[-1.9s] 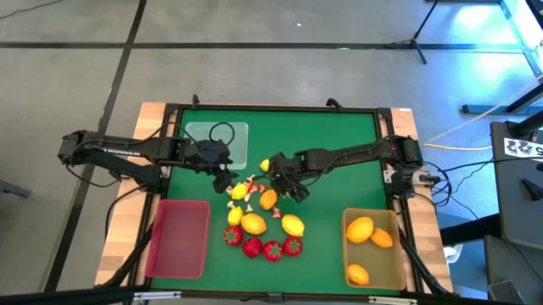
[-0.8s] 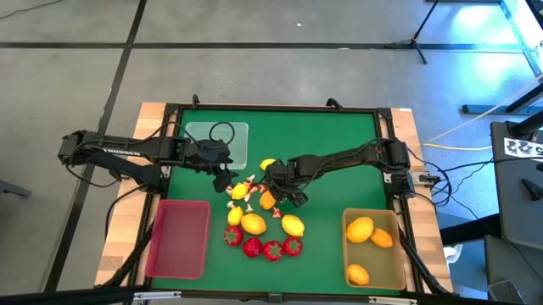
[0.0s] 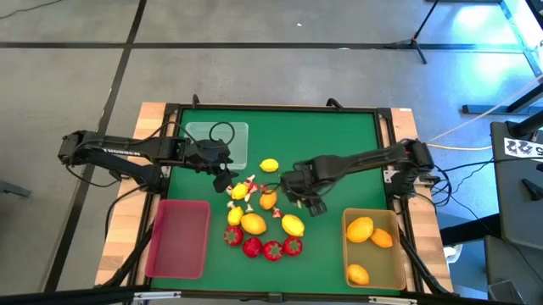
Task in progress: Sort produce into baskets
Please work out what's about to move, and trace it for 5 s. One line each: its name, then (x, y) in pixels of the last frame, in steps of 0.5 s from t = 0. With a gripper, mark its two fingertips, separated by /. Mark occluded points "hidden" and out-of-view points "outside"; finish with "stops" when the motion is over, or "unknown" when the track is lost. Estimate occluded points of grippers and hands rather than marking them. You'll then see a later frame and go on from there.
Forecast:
robot's right gripper: (308, 202)/(304, 190) (357, 227)/(359, 214) (384, 230)/(391, 219) (381, 226)/(392, 212) (345, 230)/(353, 215) (299, 178)/(305, 161) (274, 170)/(277, 153) (271, 166)/(273, 150) (268, 169)/(269, 153) (266, 171)/(268, 156) (268, 171)/(269, 160)

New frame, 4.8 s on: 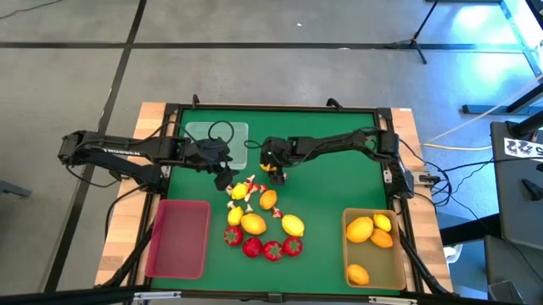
small yellow lemon: (269, 165) hidden hidden hidden hidden hidden hidden hidden hidden (363, 251) (360, 252)
robot's right gripper: (268, 173)/(269, 158) (268, 169)/(269, 162) (269, 175)/(269, 167) (281, 182)/(280, 173) (313, 203)/(312, 192) (348, 213)/(350, 202) (371, 235)/(376, 226) (375, 259)/(382, 251) (368, 256)/(374, 248) (361, 264)/(366, 256) (358, 262)/(365, 250)

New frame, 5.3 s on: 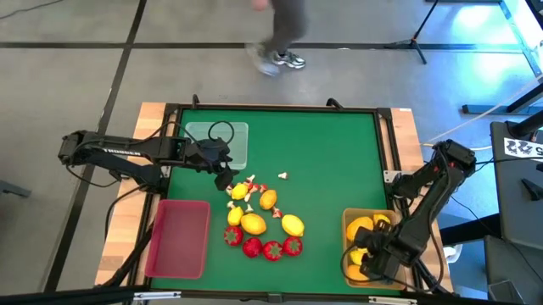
small toy mushroom: (283, 175) (283, 175) (283, 175) (283, 175) hidden hidden (283, 175) (282, 175) (281, 175) (277, 173) (257, 160)
robot's left gripper: (232, 161)/(239, 172) (209, 138)/(217, 148) (197, 144)/(203, 152) (203, 150)/(209, 158) stops
robot's right gripper: (363, 258)/(369, 244) (333, 215)/(337, 199) (314, 192)/(315, 177) (289, 175)/(291, 161) (277, 192)/(278, 178) (278, 183)/(281, 170) (281, 178)/(284, 167) (282, 180)/(285, 169) (282, 180)/(283, 173) (277, 176)/(278, 173) (256, 162)/(257, 159)

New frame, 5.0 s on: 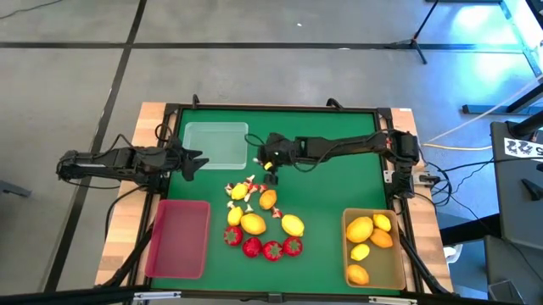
small toy mushroom: (257, 160) (239, 144) (232, 140) (232, 143) (235, 156) stops
robot's right gripper: (256, 162)/(257, 159) (233, 147)/(233, 143) (231, 142)/(232, 139) (231, 146)/(234, 138) (230, 152)/(233, 138) (251, 186)/(248, 172) (251, 180)/(249, 167) (249, 181)/(248, 169) (245, 181)/(245, 168) (247, 184)/(246, 171) (253, 185)/(253, 173)

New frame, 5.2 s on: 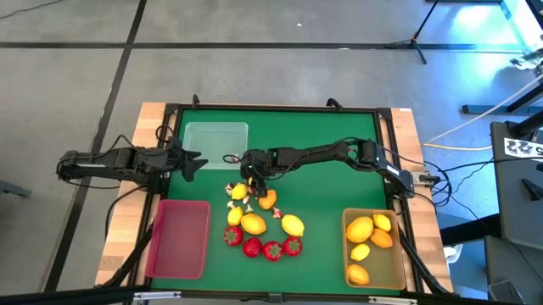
small toy mushroom: (249, 180) hidden hidden hidden hidden hidden (227, 143) stops
robot's right gripper: (249, 185)/(249, 172) (250, 184)/(250, 177) (249, 179)/(249, 178) (241, 172)/(241, 170) (230, 148)/(230, 146) (230, 149)/(232, 138) (245, 186)/(243, 173) (250, 192)/(246, 180) (250, 194)/(248, 181) (250, 197)/(248, 184) (251, 193)/(250, 185)

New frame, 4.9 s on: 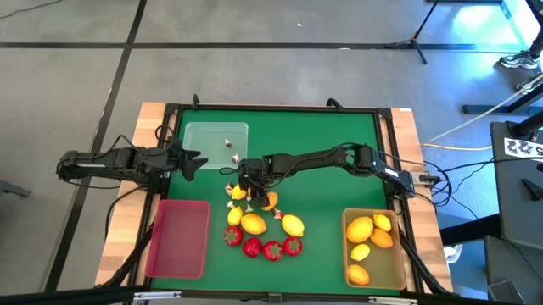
robot's right gripper: (250, 194)/(249, 184) (250, 190)/(250, 188) (249, 182)/(249, 180) (234, 159)/(234, 157) (233, 149)/(233, 141) (246, 167)/(246, 152) (262, 188)/(261, 175) (263, 192)/(263, 180) (264, 193)/(264, 180) (264, 192)/(264, 182) (265, 186)/(265, 184)

